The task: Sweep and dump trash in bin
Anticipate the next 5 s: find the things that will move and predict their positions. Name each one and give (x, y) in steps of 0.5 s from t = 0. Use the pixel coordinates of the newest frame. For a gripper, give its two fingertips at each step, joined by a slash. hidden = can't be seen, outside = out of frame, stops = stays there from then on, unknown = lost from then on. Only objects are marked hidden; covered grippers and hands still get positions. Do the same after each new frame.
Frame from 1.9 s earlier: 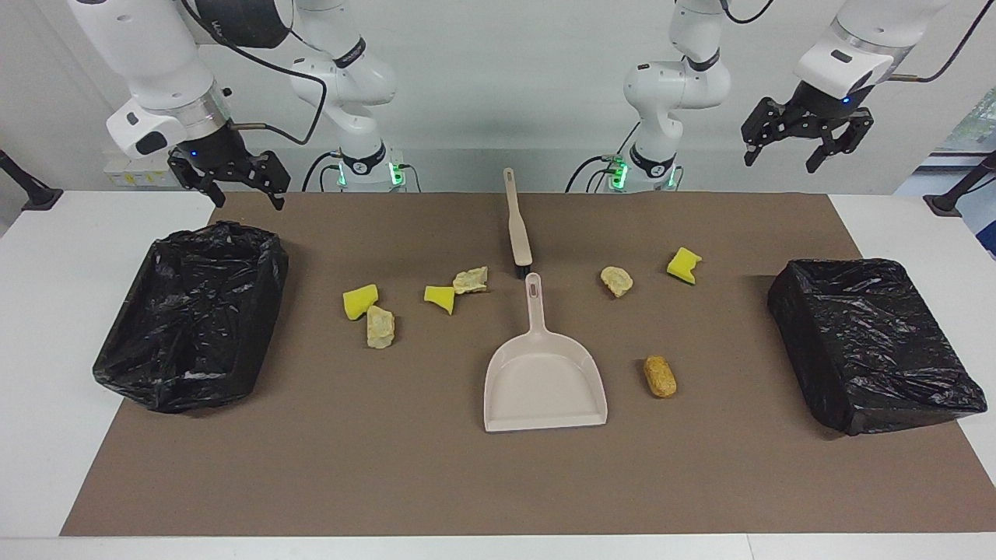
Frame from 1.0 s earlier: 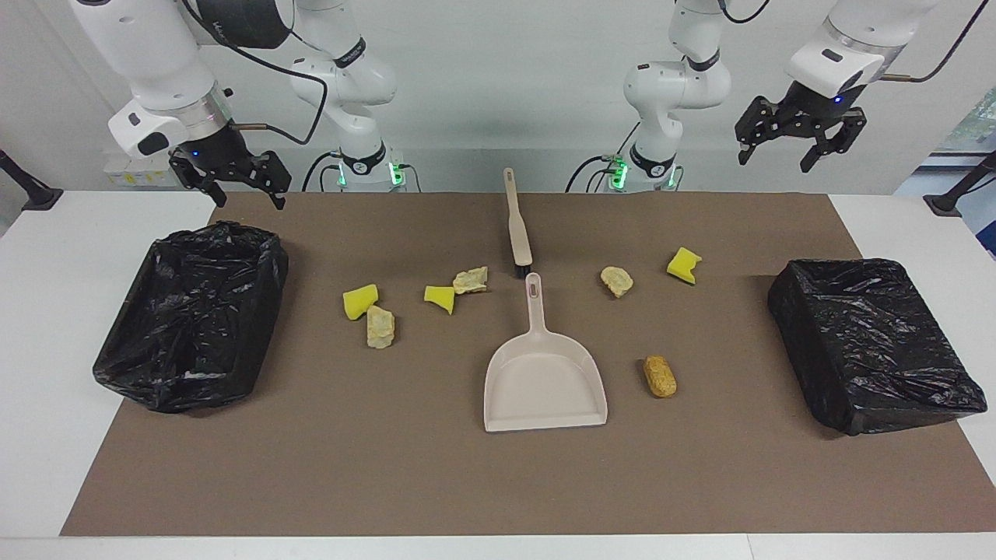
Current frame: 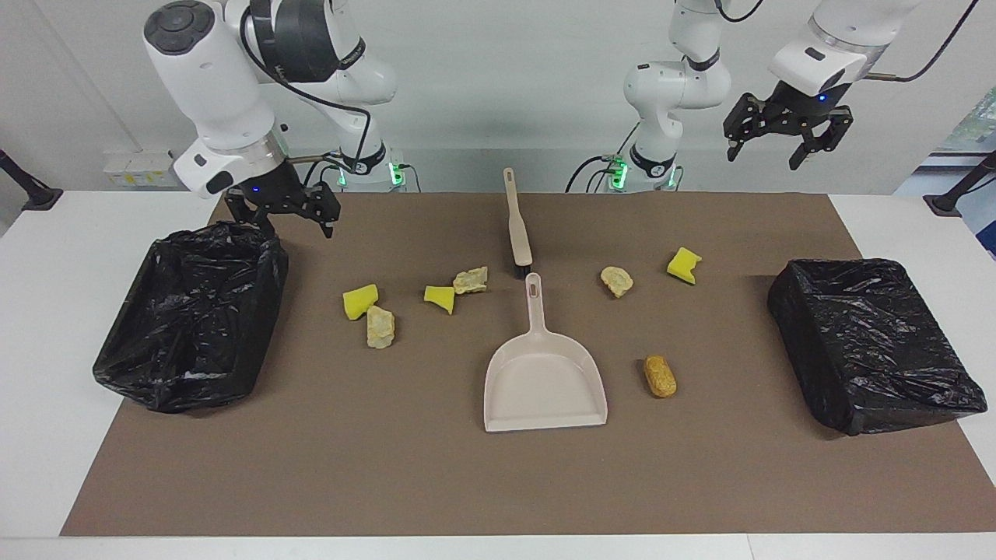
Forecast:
beige dustpan: (543, 373) (543, 373) (543, 373) (543, 373) (543, 373) (542, 374) (535, 380) (528, 389) (475, 386) (477, 360) (500, 323)
beige hand brush: (518, 227) (518, 227) (518, 227) hidden hidden hidden hidden hidden (518, 236) (608, 306) (689, 378)
robot's left gripper: (729, 155)/(785, 163) (670, 141)/(721, 149) (584, 152)/(627, 158) (541, 165)/(581, 169) (529, 175)/(566, 177) (499, 189)/(535, 190) (498, 192)/(531, 194) (505, 194)/(521, 196) (529, 212)/(539, 213) (600, 260)/(612, 261) (687, 326)/(700, 328)
robot's right gripper: (321, 252)/(373, 252) (422, 266)/(470, 272) (468, 284)/(514, 290) (504, 298)/(547, 300) (514, 302)/(550, 303) (526, 307)/(541, 307) (518, 312)/(532, 312) (461, 321)/(476, 315) (403, 323)/(416, 312) (395, 318)/(406, 306) (436, 304)/(440, 291)

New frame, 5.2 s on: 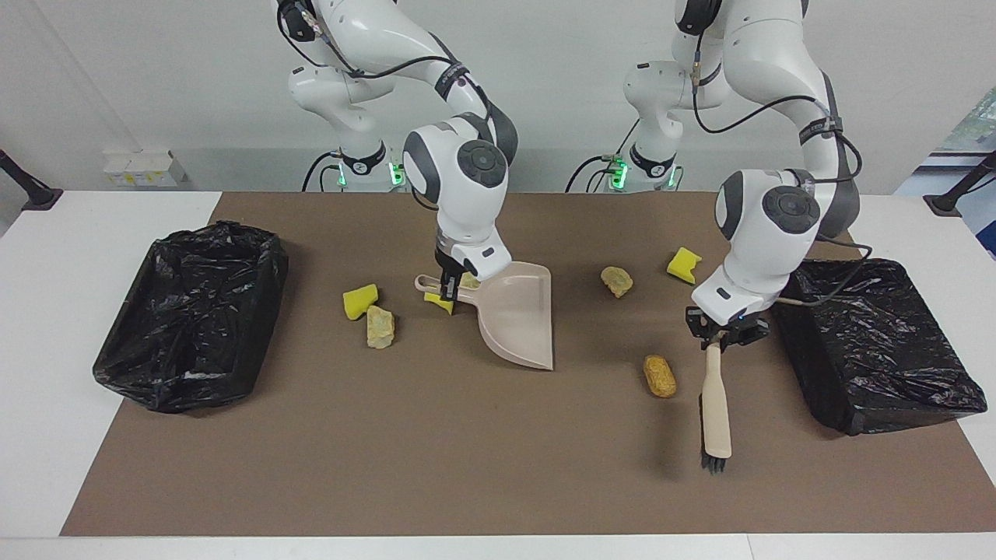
beige hand brush: (714, 403) (702, 401) (670, 355) (652, 316) (649, 278) (696, 252) (698, 249) (681, 254) (630, 276) (571, 276) (536, 259)
golden-brown oval nugget: (660, 375) (660, 375) (639, 355) (619, 330) (601, 311) (584, 303) (580, 301) (579, 300) (572, 302) (532, 314) (513, 313)
rough beige chunk: (616, 280) (616, 280) (616, 280) (616, 280) (616, 280) (616, 280) (616, 280) (616, 280) (590, 281) (545, 275) (514, 270)
yellow sponge piece: (683, 264) (683, 264) (683, 264) (683, 264) (683, 264) (683, 264) (675, 268) (662, 275) (607, 293) (548, 292) (511, 287)
robot's left gripper: (705, 346)/(718, 348) (714, 350)/(727, 356) (692, 306)/(703, 311) (671, 249)/(681, 255) (676, 208)/(688, 210) (683, 198)/(694, 195) (684, 203)/(694, 198) (654, 216)/(664, 213) (607, 239)/(617, 237) (554, 236)/(564, 236) (520, 217)/(530, 218)

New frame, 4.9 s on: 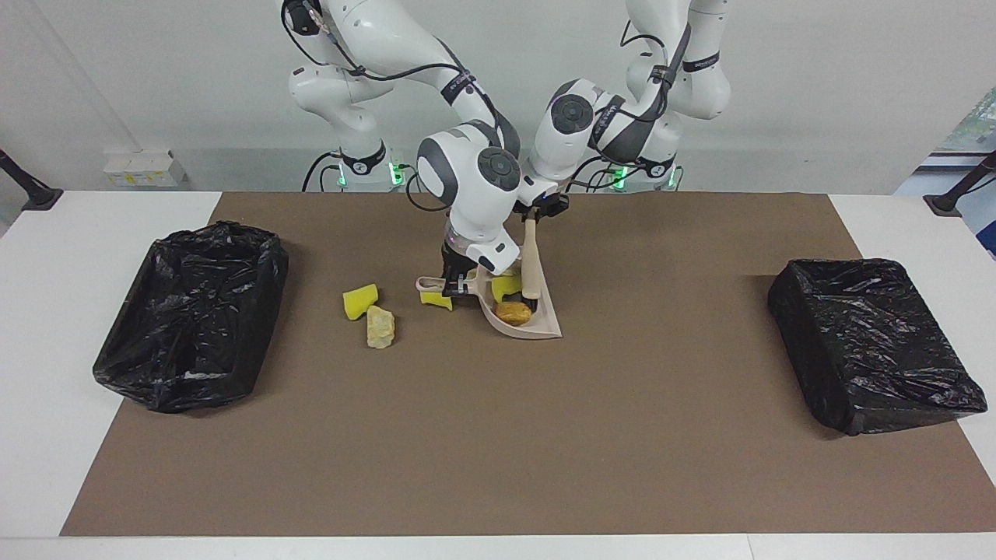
beige dustpan: (510, 292) (510, 292) (506, 297) (499, 305) (480, 309) (429, 313) (338, 315) (256, 307) (178, 284) (150, 280) (141, 271)
beige hand brush: (531, 261) (552, 252) (560, 230) (543, 209) (531, 203) stops
golden-brown oval nugget: (512, 313) (515, 316) (510, 322) (502, 332) (480, 337) (425, 342) (325, 347) (237, 338) (161, 315) (160, 321) (194, 329)
rough beige chunk: (512, 271) (518, 269) (518, 273) (515, 280) (497, 282) (450, 284) (363, 286) (287, 279) (216, 262) (197, 266) (228, 283)
yellow sponge piece: (507, 286) (521, 289) (520, 295) (516, 304) (496, 308) (446, 312) (352, 317) (268, 309) (194, 288) (196, 298) (211, 301)
robot's left gripper: (523, 220)/(533, 221) (541, 208)/(552, 209) (553, 190)/(563, 190) (529, 171)/(539, 171) (519, 168)/(529, 168) (518, 171)/(527, 171) (515, 175)/(532, 174) (535, 188)/(572, 186) (596, 208)/(638, 211) (677, 193)/(728, 201) (706, 175)/(762, 183)
robot's right gripper: (447, 296)/(446, 283) (446, 296)/(445, 283) (438, 298)/(437, 285) (431, 304)/(432, 290) (400, 310)/(401, 296) (359, 311)/(361, 297) (247, 312)/(254, 297) (161, 295)/(169, 281) (67, 263)/(77, 249) (40, 250)/(50, 236) (43, 232)/(54, 218)

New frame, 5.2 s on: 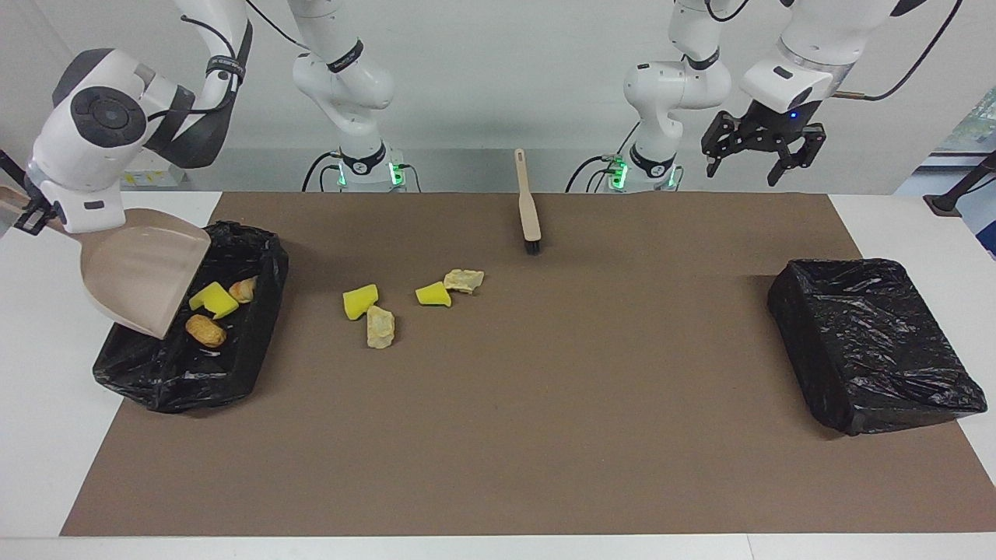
beige dustpan: (137, 266) (172, 271) (246, 296) (337, 331) (405, 342) (473, 339) (526, 344) (537, 355) stops
robot's left gripper: (714, 174)/(770, 181) (729, 171)/(786, 179) (744, 171)/(801, 177) (745, 169)/(801, 175) (745, 168)/(802, 174) (745, 168)/(802, 174) (743, 168)/(800, 174) (741, 168)/(798, 174) (739, 169)/(796, 175) (717, 188)/(774, 197) (615, 242)/(665, 251)
robot's right gripper: (33, 223)/(45, 208) (61, 227)/(72, 213) (149, 260)/(160, 246) (266, 282)/(279, 272) (360, 277)/(375, 271) (446, 271)/(461, 269) (513, 278)/(527, 278) (531, 291)/(545, 291) (525, 290)/(554, 288) (489, 267)/(532, 266) (474, 217)/(514, 215)

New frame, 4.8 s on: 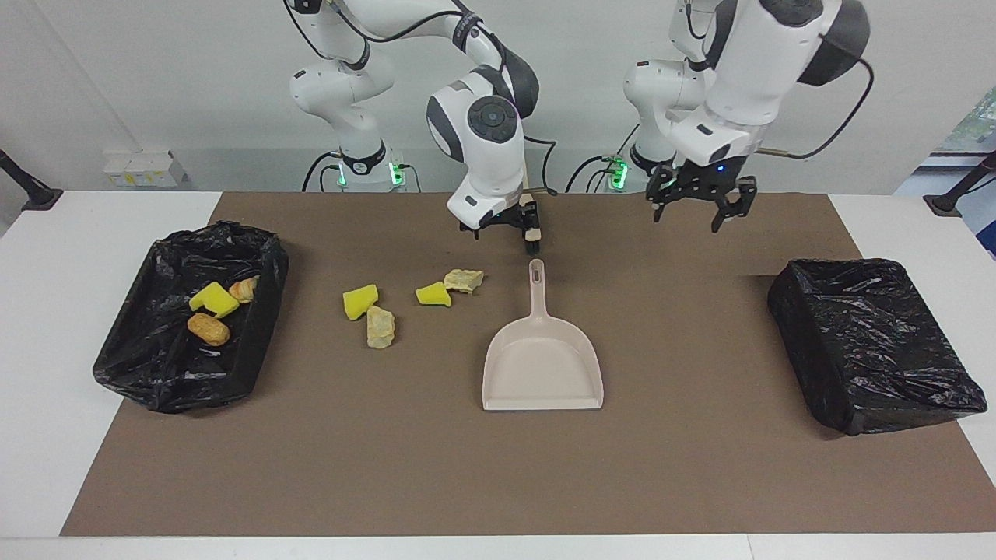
beige dustpan: (542, 356) (542, 356) (542, 356) (527, 359) (537, 350) (543, 321) (544, 301) (539, 294) (532, 282) (531, 276) (529, 271)
beige hand brush: (528, 205) (528, 205) (528, 205) (528, 205) (528, 205) (529, 208) (512, 208) (475, 220) (419, 270) (369, 285) (320, 300)
robot's left gripper: (656, 221)/(709, 230) (565, 275)/(611, 283) (519, 287)/(560, 295) (530, 293)/(550, 297) (564, 291)/(578, 298) (597, 269)/(605, 279) (602, 267)/(607, 279) (595, 263)/(600, 274) (586, 248)/(592, 258) (581, 234)/(587, 243) (579, 232)/(586, 242)
robot's right gripper: (478, 235)/(521, 234) (477, 200)/(515, 195) (490, 168)/(525, 164) (501, 172)/(535, 170) (510, 183)/(537, 181) (522, 183)/(532, 183) (510, 183)/(520, 183) (469, 188)/(480, 188) (414, 235)/(425, 235) (361, 250)/(373, 250) (309, 263)/(321, 262)

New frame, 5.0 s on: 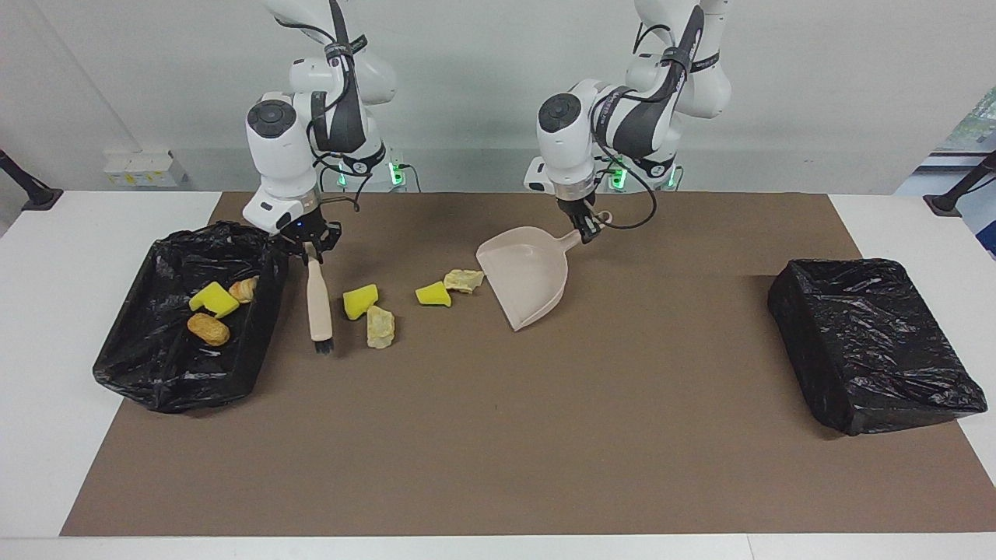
beige dustpan: (529, 271) (529, 270) (529, 268) (529, 268) (532, 268) (535, 265) (535, 267) (539, 264) (610, 268) (711, 275) (797, 282)
beige hand brush: (317, 300) (336, 306) (367, 309) (429, 294) (483, 268) (495, 255) (465, 263) (446, 273) (465, 264) (504, 241) (529, 226)
yellow sponge piece: (359, 300) (364, 299) (389, 297) (448, 286) (503, 258) (521, 248) (507, 261) (512, 257) (580, 261) (676, 267) (756, 274)
pale beige block chunk: (380, 327) (380, 327) (397, 328) (458, 314) (514, 287) (532, 279) (516, 289) (518, 285) (592, 290) (700, 299) (792, 306)
yellow sponge wedge: (434, 294) (434, 294) (434, 294) (475, 295) (528, 272) (547, 266) (539, 276) (542, 274) (616, 279) (721, 286) (809, 291)
flat beige chunk: (464, 280) (464, 280) (464, 280) (484, 275) (526, 248) (545, 242) (539, 255) (545, 254) (616, 258) (713, 262) (794, 264)
robot's left gripper: (579, 232)/(586, 242) (580, 231)/(587, 240) (580, 228)/(587, 237) (580, 228)/(587, 237) (583, 230)/(589, 240) (592, 237)/(596, 248) (591, 249)/(594, 260) (597, 252)/(599, 263) (662, 255)/(664, 266) (780, 257)/(787, 269) (890, 251)/(902, 264)
robot's right gripper: (309, 264)/(321, 262) (320, 271)/(331, 269) (354, 275)/(365, 273) (416, 262)/(426, 260) (472, 236)/(481, 233) (483, 221)/(492, 216) (440, 232)/(450, 227) (424, 239)/(434, 235) (435, 237)/(445, 234) (491, 209)/(501, 208) (523, 196)/(533, 195)

